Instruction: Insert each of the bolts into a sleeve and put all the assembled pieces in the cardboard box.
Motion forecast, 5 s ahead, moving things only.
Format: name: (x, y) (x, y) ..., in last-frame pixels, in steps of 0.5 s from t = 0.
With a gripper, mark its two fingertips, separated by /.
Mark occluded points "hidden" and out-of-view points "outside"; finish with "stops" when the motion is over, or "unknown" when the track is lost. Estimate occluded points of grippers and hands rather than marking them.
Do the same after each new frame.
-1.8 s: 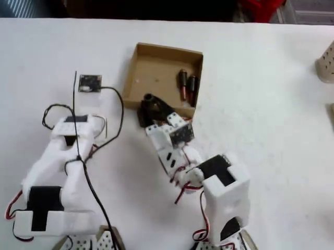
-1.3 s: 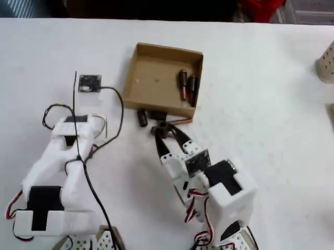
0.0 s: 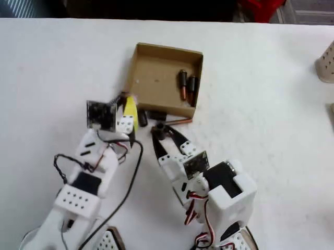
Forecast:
copper bolt: (125, 101) (140, 108) (147, 114) (157, 112) (157, 109) (157, 106) (158, 105) (159, 112) (160, 118) (161, 123) (165, 126)
left gripper: (122, 96)/(130, 97) (137, 104)/(148, 107) (144, 109)/(156, 111) (153, 107)/(165, 110) (154, 104)/(165, 107) (154, 101)/(165, 104) (155, 100)/(164, 102) (155, 107)/(165, 109) (155, 114)/(165, 116) (155, 118)/(170, 123) (155, 117)/(180, 130)
right gripper: (153, 132)/(166, 126) (153, 132)/(166, 126) (153, 132)/(166, 126) (153, 132)/(166, 126) (154, 132)/(167, 126) (155, 132)/(168, 126) (155, 132)/(168, 125) (157, 131)/(170, 125) (158, 130)/(171, 125) stops

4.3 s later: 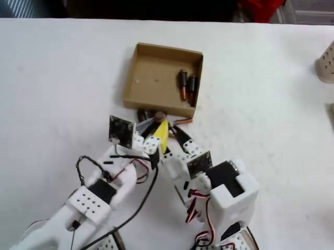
black sleeve: (164, 130) (165, 130) (166, 131) (168, 130) (168, 130) (174, 122) (182, 112) (188, 101) hidden hidden hidden
copper bolt: (160, 122) (163, 125) (166, 127) (168, 127) (169, 127) (175, 119) (183, 110) (188, 99) hidden hidden hidden
left gripper: (156, 118)/(165, 120) (155, 118)/(176, 127) (155, 117)/(186, 134) (128, 114)/(160, 125) (78, 124)/(94, 127) (74, 137)/(84, 138) (80, 145)/(88, 146) stops
right gripper: (159, 130)/(172, 124) (160, 129)/(173, 124) (161, 128)/(174, 123) (162, 128)/(175, 122) (163, 128)/(176, 122) (169, 119)/(182, 114) (177, 110)/(190, 107) (182, 101)/(195, 98) (184, 94)/(196, 92) (181, 91)/(193, 88) (176, 88)/(188, 86)

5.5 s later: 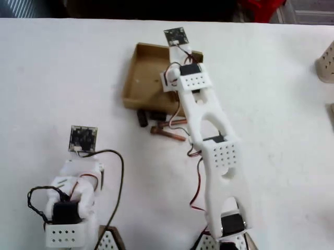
black sleeve: (142, 118) (142, 118) (142, 118) hidden hidden hidden (142, 118) (142, 118) (144, 121) (158, 122) (184, 135)
right gripper: (171, 85)/(182, 83) (170, 86)/(183, 83) (171, 87)/(184, 84) (156, 100)/(169, 95) (141, 112)/(154, 106) (136, 118)/(149, 111) (137, 118)/(151, 111) (137, 119)/(150, 113) (139, 124)/(151, 118) (152, 125)/(165, 120) (178, 137)/(190, 133)

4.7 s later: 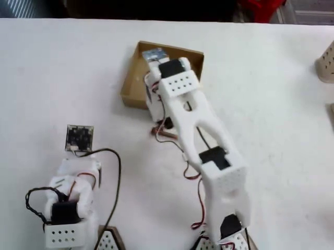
black sleeve: (167, 121) (195, 144) hidden hidden hidden hidden hidden hidden hidden hidden hidden
copper bolt: (169, 134) (169, 134) (169, 134) (169, 134) (169, 134) (169, 134) (168, 137) (167, 141) (166, 146) (166, 147) (162, 140)
left gripper: (78, 145)/(86, 146) (93, 145)/(101, 147) (106, 138)/(115, 140) (116, 131)/(125, 132) (148, 128)/(156, 130) (164, 129)/(178, 135) (165, 134)/(181, 142) (164, 139)/(179, 147) (163, 143)/(176, 152) (160, 144)/(168, 150) (152, 136)/(158, 142)
right gripper: (161, 123)/(173, 119) (189, 146)/(202, 143) (209, 155)/(221, 153) (212, 157)/(224, 156) (215, 159)/(227, 158) stops

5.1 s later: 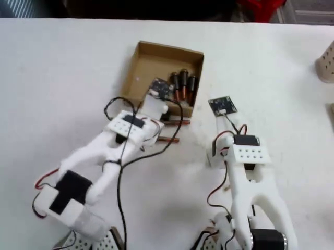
copper bolt: (161, 139) (161, 139) (162, 137) (157, 133) (156, 132) (156, 132) (156, 132) (141, 139) (131, 142) (127, 143) (123, 144)
left gripper: (150, 134)/(156, 140) (151, 134)/(158, 140) (150, 132)/(157, 138) (143, 126)/(150, 130) (144, 127)/(155, 131) (147, 128)/(162, 134) (148, 130)/(165, 136) (137, 134)/(148, 138) (128, 136)/(139, 140) (122, 137)/(137, 142) (116, 137)/(138, 145)

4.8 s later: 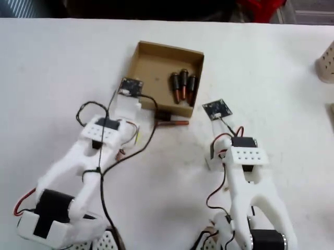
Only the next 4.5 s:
copper bolt: (124, 144) (123, 144) (123, 144) (123, 144) (134, 148) (142, 152) (142, 152) (146, 154) (141, 149) (120, 134)
left gripper: (118, 137)/(136, 143) (119, 133)/(134, 139) (120, 134)/(134, 139) (120, 136)/(133, 140) (122, 137)/(137, 143) (128, 141)/(144, 149) (135, 148)/(152, 157) (142, 149)/(155, 156) (139, 142)/(148, 146) (117, 129)/(126, 132)
right gripper: (214, 164)/(226, 160) (214, 164)/(226, 160) (214, 164)/(226, 160) (214, 163)/(226, 160) (214, 163)/(226, 160) (214, 163)/(226, 160) (214, 163)/(226, 160) (214, 163)/(226, 160) (214, 163)/(226, 160) (200, 160)/(211, 156)

